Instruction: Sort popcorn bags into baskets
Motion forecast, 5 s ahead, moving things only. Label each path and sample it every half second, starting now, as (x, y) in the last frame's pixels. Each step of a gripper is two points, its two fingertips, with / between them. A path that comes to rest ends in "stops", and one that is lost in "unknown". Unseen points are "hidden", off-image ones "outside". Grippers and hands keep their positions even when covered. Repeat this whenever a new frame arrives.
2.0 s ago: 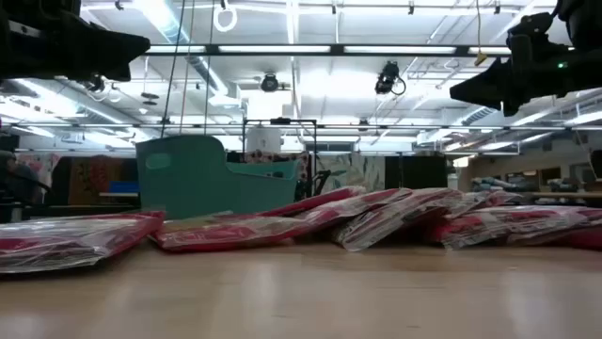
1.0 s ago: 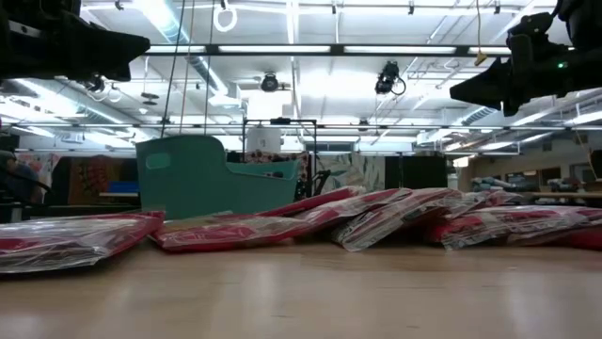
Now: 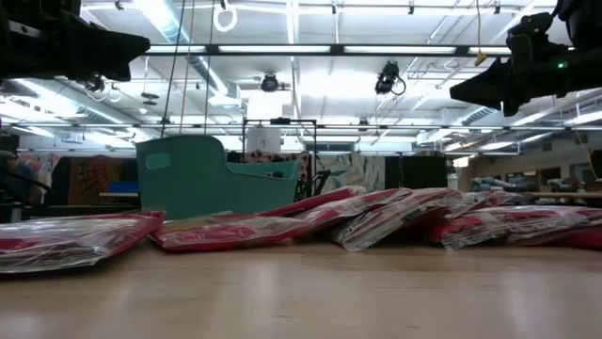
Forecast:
red popcorn bag: (299, 207) (299, 207) (299, 207) (299, 207) (299, 207) (299, 207) (299, 207) (297, 208) (285, 174) (272, 139) (264, 119)
red popcorn bag: (230, 233) (230, 233) (230, 233) (230, 233) (230, 233) (230, 233) (230, 233) (229, 234) (224, 234) (219, 233) (215, 233)
robot's left gripper: (149, 45)/(148, 44) (147, 32)/(146, 30) (162, 25)/(160, 22) (216, 64)/(214, 58) (260, 113)/(261, 109) (281, 155)/(284, 164) (286, 182)/(284, 207) (284, 204)/(281, 230) (287, 206)/(287, 209) (294, 112)/(295, 113) (241, 132)/(243, 133)
robot's right gripper: (449, 93)/(450, 97) (448, 93)/(450, 96) (453, 47)/(454, 53) (444, 36)/(441, 45) (430, 48)/(426, 56) (426, 43)/(422, 50) stops

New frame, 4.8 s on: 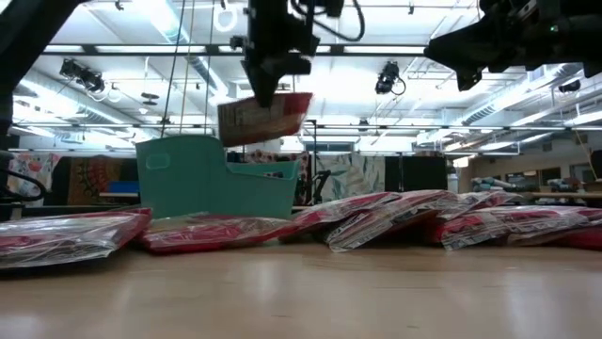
red popcorn bag: (337, 213) (337, 213) (337, 213) (337, 213) (337, 213) (337, 213) (335, 214) (329, 207) (310, 165) (290, 122) (272, 89)
red popcorn bag: (215, 233) (215, 233) (215, 233) (215, 233) (215, 233) (215, 233) (214, 233) (211, 233) (202, 232) (193, 232) (186, 232)
red popcorn bag: (390, 219) (390, 219) (390, 219) (390, 219) (390, 219) (390, 219) (390, 219) (388, 221) (375, 227) (362, 233) (352, 237)
robot's left gripper: (261, 109)/(263, 110) (216, 151)/(218, 152) (215, 149)/(221, 155) (261, 149)/(263, 151) (339, 142)/(340, 143) (344, 157)/(344, 166) (337, 186)/(338, 215) (319, 214)/(314, 251) (312, 226)/(312, 234) (291, 119)/(291, 119) (258, 45)/(258, 44)

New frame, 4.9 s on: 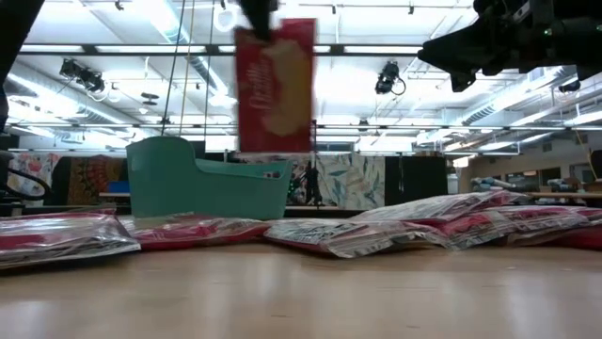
red popcorn bag: (275, 89) (262, 90) (237, 101) (193, 125) (173, 148) hidden hidden hidden hidden hidden hidden
robot's left gripper: (264, 47)/(264, 46) (255, 51)/(254, 50) (202, 76)/(202, 75) (164, 102)/(162, 102) (173, 128)/(169, 127) (221, 128)/(209, 133) (254, 119)/(250, 111) (211, 136)/(193, 125) (74, 157)/(28, 154) (47, 191)/(20, 188) (61, 230)/(46, 228)
robot's right gripper: (421, 49)/(417, 55) (422, 48)/(417, 55) (425, 50)/(420, 57) (427, 40)/(422, 47) (427, 40)/(421, 48) (427, 40)/(421, 48) (427, 41)/(421, 48) (427, 42)/(421, 49) (426, 37)/(421, 44) (425, 30)/(419, 36) (425, 30)/(419, 36)

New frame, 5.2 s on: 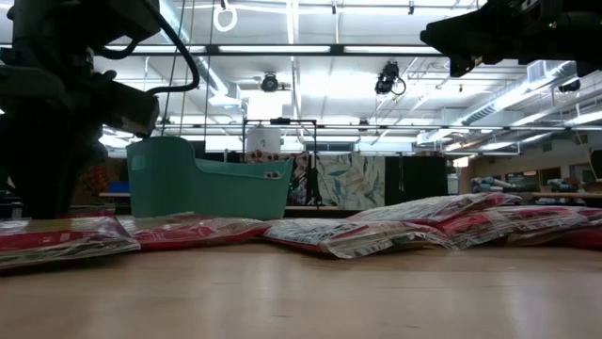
red popcorn bag: (59, 241) (58, 215) (166, 146) (226, 103) (216, 95) (164, 113) (168, 127) (173, 137) hidden hidden hidden
robot's left gripper: (55, 230)/(49, 229) (82, 169)/(82, 169) (214, 48)/(214, 48) (232, 55)/(232, 55) (223, 45)/(223, 45) (176, 66)/(176, 66) (169, 76)/(169, 76) (179, 99)/(179, 99) (222, 132)/(221, 133) (248, 129)/(238, 135) (214, 148)/(205, 142)

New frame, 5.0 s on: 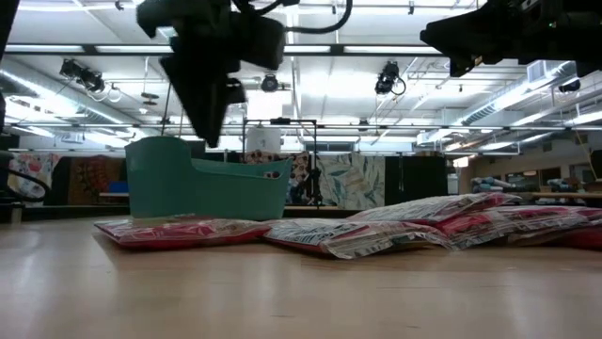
red popcorn bag: (182, 232) (182, 232) (182, 232) (184, 232) (186, 233) (194, 201) (218, 144) (238, 104) (169, 129) (186, 158) hidden
robot's left gripper: (214, 148)/(205, 142) (152, 149)/(144, 143) (113, 202)/(112, 200) (128, 233)/(132, 229) (132, 228)/(132, 226) (174, 165)/(174, 164) (232, 61)/(232, 61) (232, 50)/(232, 50) (176, 83)/(176, 83) (187, 115)/(187, 115) (221, 106)/(224, 111)

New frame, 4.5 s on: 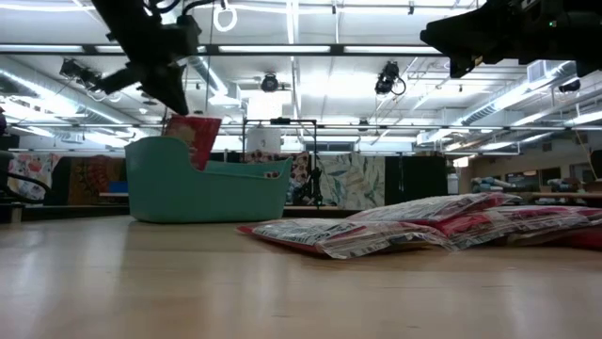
red popcorn bag: (345, 237) (345, 237) (345, 237) (345, 237) (312, 234) (278, 231) (245, 228) (242, 227) (239, 226) (238, 154) (207, 113)
robot's left gripper: (187, 115)/(187, 115) (221, 106)/(224, 111) (240, 134)/(235, 132) (285, 165)/(281, 167) (377, 167)/(384, 172) (276, 240)/(267, 258) (226, 187)/(218, 198) (264, 213)/(258, 237) (246, 230)/(242, 240) (248, 120)/(248, 120) (220, 48)/(220, 48)

